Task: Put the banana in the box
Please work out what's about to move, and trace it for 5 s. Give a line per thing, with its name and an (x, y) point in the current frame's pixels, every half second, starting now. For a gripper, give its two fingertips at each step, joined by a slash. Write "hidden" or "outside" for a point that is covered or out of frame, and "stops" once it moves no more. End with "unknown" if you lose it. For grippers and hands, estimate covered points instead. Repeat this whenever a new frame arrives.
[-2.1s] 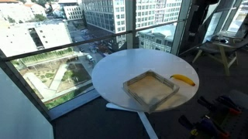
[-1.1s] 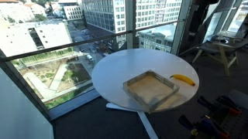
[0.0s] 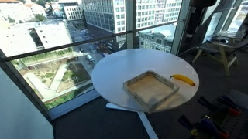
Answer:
gripper: (193, 34)/(188, 43) (188, 34)/(182, 40) (188, 32)/(181, 37) (191, 32)/(183, 36) (194, 33)/(185, 36) (196, 35)/(187, 38) (200, 37)/(190, 40) (201, 36)/(192, 39) (198, 38)/(189, 42) (194, 43)/(185, 46) (191, 47)/(183, 51)

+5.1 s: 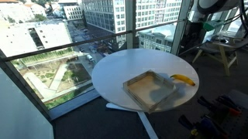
gripper: (191, 48)/(183, 51) (190, 51)/(182, 55) (189, 55)/(182, 59) (188, 58)/(181, 62) (188, 59)/(180, 62) (188, 58)/(180, 62) (188, 59)/(180, 62) (186, 59)/(178, 63) (186, 61)/(178, 65) (187, 65)/(179, 69) (186, 67)/(179, 71)

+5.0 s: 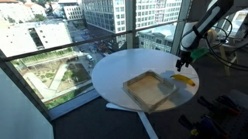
gripper: (186, 67)/(179, 71) (187, 69)/(179, 73) (190, 71)/(182, 75) (191, 71)/(183, 75) (190, 72)/(183, 76) (190, 73)/(183, 77) (190, 75)/(183, 79) (190, 76)/(183, 80) (189, 77)/(184, 80) stops

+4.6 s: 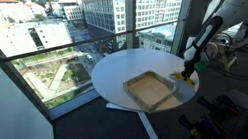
yellow banana: (183, 78) (183, 76) (183, 75) (183, 73) (183, 72) (183, 69) (183, 66) (182, 65) (180, 65) (177, 66) (173, 66)
gripper: (188, 78)/(185, 80) (188, 78)/(185, 80) (188, 76)/(185, 78) (187, 74)/(184, 75) (187, 72)/(184, 74) (187, 70)/(184, 71) (188, 67)/(185, 68) (188, 65)/(185, 67) (185, 66)/(182, 67) (182, 66)/(179, 68) (178, 66)/(175, 68)

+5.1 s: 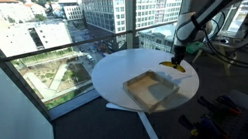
yellow banana: (173, 66) (172, 66) (172, 67) (170, 69) (169, 70) (167, 71) (167, 71) (166, 71) (162, 73) (160, 75) (157, 77)
gripper: (178, 66)/(175, 68) (177, 66)/(174, 68) (177, 67)/(174, 69) (175, 68)/(173, 70) (173, 69)/(171, 72) (171, 70)/(169, 72) (171, 70)/(169, 72) (170, 71)/(168, 73) (167, 71)/(165, 74) (165, 74)/(163, 76) (162, 76)/(160, 78)

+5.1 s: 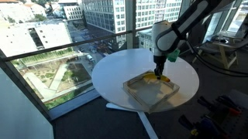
yellow banana: (157, 77) (154, 78) (152, 78) (152, 80) (154, 88) (154, 90) stops
gripper: (161, 76)/(159, 79) (158, 76)/(156, 78) (156, 76)/(154, 79) (156, 75)/(153, 79) (157, 73)/(152, 79) (157, 73)/(153, 79) (158, 72)/(154, 78) (161, 70)/(155, 76) (162, 68)/(156, 73) (164, 64)/(157, 70) (167, 62)/(159, 68)

